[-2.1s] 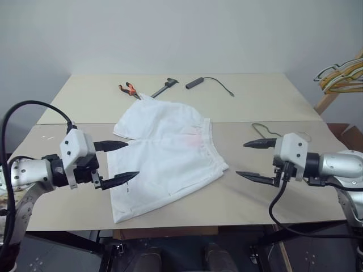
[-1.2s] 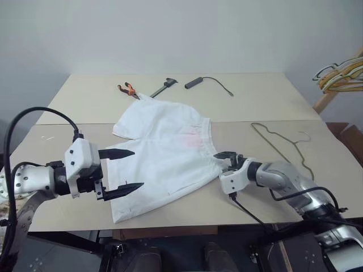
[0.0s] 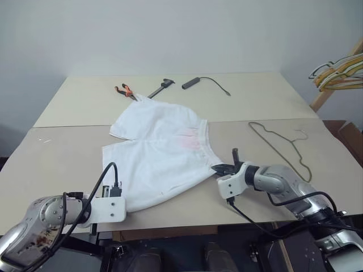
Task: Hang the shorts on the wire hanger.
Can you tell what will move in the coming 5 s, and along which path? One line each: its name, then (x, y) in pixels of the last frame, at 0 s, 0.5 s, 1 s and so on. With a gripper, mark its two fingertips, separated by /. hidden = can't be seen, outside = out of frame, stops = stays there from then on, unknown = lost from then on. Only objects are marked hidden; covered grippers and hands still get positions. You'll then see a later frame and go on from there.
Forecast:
white shorts: (156, 155) (167, 158) (164, 175) (163, 180) (161, 182) (158, 183) stops
green wire hanger: (284, 147) (285, 147) (282, 147) (281, 148) (278, 146) (273, 144) (273, 143) (272, 142) (271, 141) (272, 140) (278, 138)
left gripper: (117, 206)/(119, 212) (119, 206)/(120, 210) (116, 235)/(118, 239) (118, 207)/(115, 230) (152, 140)/(162, 156) (157, 146)/(166, 161) (162, 149)/(170, 166) stops
right gripper: (211, 167)/(213, 169) (223, 177)/(225, 180) (222, 197)/(223, 199) (241, 192)/(241, 211) (290, 150)/(292, 152) (293, 157)/(294, 159) (285, 160)/(286, 163) (285, 160)/(286, 163) (284, 161)/(286, 163) stops

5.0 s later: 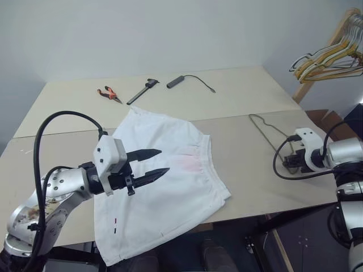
green wire hanger: (278, 138) (249, 114) (215, 124) (204, 126) (201, 123) (199, 120) (193, 132) (196, 145) (198, 145) (206, 145) (232, 154)
left gripper: (162, 151)/(170, 168) (160, 136)/(168, 152) (152, 111)/(161, 123) (171, 137)/(176, 149) (172, 143)/(175, 150) (172, 149)/(173, 151) (161, 151)/(162, 153) (161, 158)/(163, 160) (163, 159)/(164, 161) (158, 147)/(162, 158) (154, 135)/(159, 160)
right gripper: (282, 162)/(284, 164) (269, 137)/(270, 139) (250, 120)/(249, 123) (239, 117)/(238, 119) (237, 114)/(236, 118) (236, 112)/(234, 118) (233, 128)/(230, 153) (228, 134)/(227, 156) (224, 144)/(223, 157) (233, 159)/(232, 163) (250, 182)/(249, 185)

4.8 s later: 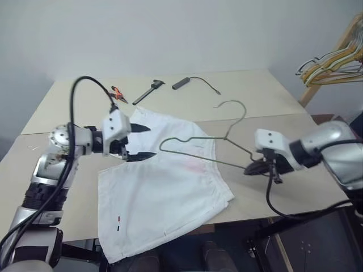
white shorts: (159, 184) (159, 184) (159, 184) (158, 183) (162, 178) (163, 177) (162, 177) (164, 174) (165, 172) (166, 168) (163, 170)
green wire hanger: (218, 146) (254, 165) (256, 169) (254, 170) (251, 167) (237, 154) (229, 147) (229, 139) (228, 132) (226, 124) (208, 120)
left gripper: (151, 130)/(157, 154) (158, 142)/(162, 171) (158, 144)/(161, 173) (158, 144)/(162, 174) (155, 143)/(161, 172) (152, 145)/(159, 174) (151, 147)/(158, 176) (150, 146)/(157, 175) (150, 145)/(156, 175) (148, 143)/(155, 173) (138, 107)/(143, 141)
right gripper: (245, 171)/(243, 173) (258, 199)/(258, 201) (260, 204)/(260, 206) (260, 206)/(260, 207) (260, 204)/(260, 206) (243, 187)/(243, 189) (234, 177)/(234, 178) (234, 170)/(234, 171) (234, 162)/(235, 164) (234, 155)/(235, 156) (229, 140)/(229, 142)

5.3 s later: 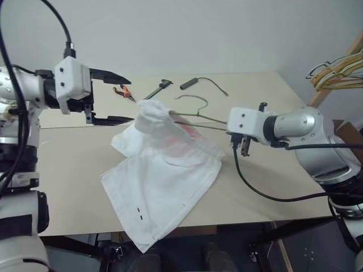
white shorts: (161, 172) (156, 178) (154, 178) (155, 177) (153, 177) (151, 179) (151, 181) (163, 182) (172, 184) (175, 185) (177, 184)
green wire hanger: (196, 118) (190, 130) (188, 128) (186, 125) (183, 121) (181, 119) (179, 119) (172, 129) (167, 142) (170, 150) (176, 153)
left gripper: (132, 83)/(134, 119) (157, 117)/(151, 143) (155, 127)/(152, 139) (150, 131)/(150, 134) (147, 133)/(148, 136) (146, 136)/(147, 138) (144, 137)/(146, 139) (142, 144)/(143, 146) (140, 154)/(141, 156) (141, 159)/(142, 161) (145, 160)/(147, 161)
right gripper: (226, 130)/(226, 133) (222, 138)/(222, 141) (222, 141)/(221, 145) (234, 134)/(227, 147) (250, 138)/(235, 156) (234, 157)/(217, 168) (208, 163)/(200, 169) (217, 159)/(216, 161) (227, 154)/(226, 156) (225, 155)/(224, 158) (216, 149)/(211, 159)

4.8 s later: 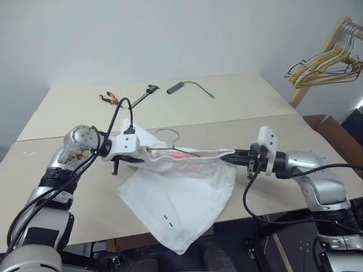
white shorts: (176, 185) (178, 184) (179, 184) (178, 184) (178, 184) (179, 184) (179, 184) (180, 183) (180, 183) (181, 183) (185, 183)
green wire hanger: (174, 152) (176, 153) (178, 153) (178, 154) (178, 154) (180, 152) (183, 151) (188, 154) (192, 156) (195, 156) (196, 155)
left gripper: (144, 160)/(145, 162) (146, 159)/(147, 161) (147, 158)/(148, 160) (146, 158)/(147, 160) (149, 144)/(145, 160) (134, 140)/(132, 163) (129, 147)/(130, 152) (128, 147)/(129, 150) (127, 147)/(128, 149) (126, 143)/(127, 145) (129, 148)/(130, 150)
right gripper: (222, 156)/(220, 158) (206, 146)/(200, 158) (186, 140)/(180, 157) (174, 148)/(172, 151) (172, 148)/(170, 151) (178, 147)/(176, 150) (180, 146)/(178, 148) (185, 147)/(184, 150) (189, 151)/(188, 154) (192, 152)/(191, 154) (193, 150)/(192, 152)

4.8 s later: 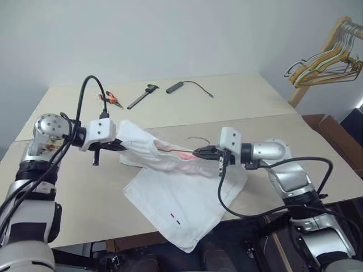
white shorts: (183, 183) (189, 182) (189, 182) (194, 173) (194, 172) (194, 172) (194, 173) (192, 174) (190, 172) (191, 179) (199, 180)
green wire hanger: (196, 156) (196, 153) (195, 150) (199, 130) (197, 127) (195, 128) (195, 130) (194, 131) (195, 129) (204, 136) (233, 138)
left gripper: (126, 147)/(128, 150) (132, 148)/(133, 151) (130, 151)/(131, 163) (137, 112)/(138, 139) (153, 124)/(154, 136) (160, 135)/(161, 138) (158, 138)/(159, 140) (157, 139)/(159, 141) (158, 140)/(159, 142) (162, 118)/(163, 136) (167, 90)/(177, 117)
right gripper: (193, 151)/(192, 154) (193, 147)/(192, 150) (193, 144)/(192, 146) (196, 124)/(194, 127) (194, 121)/(192, 124) (194, 121)/(191, 128) (222, 114)/(216, 135) (236, 124)/(226, 146) (229, 143)/(222, 152) (230, 165)/(227, 167) (245, 172)/(243, 174)

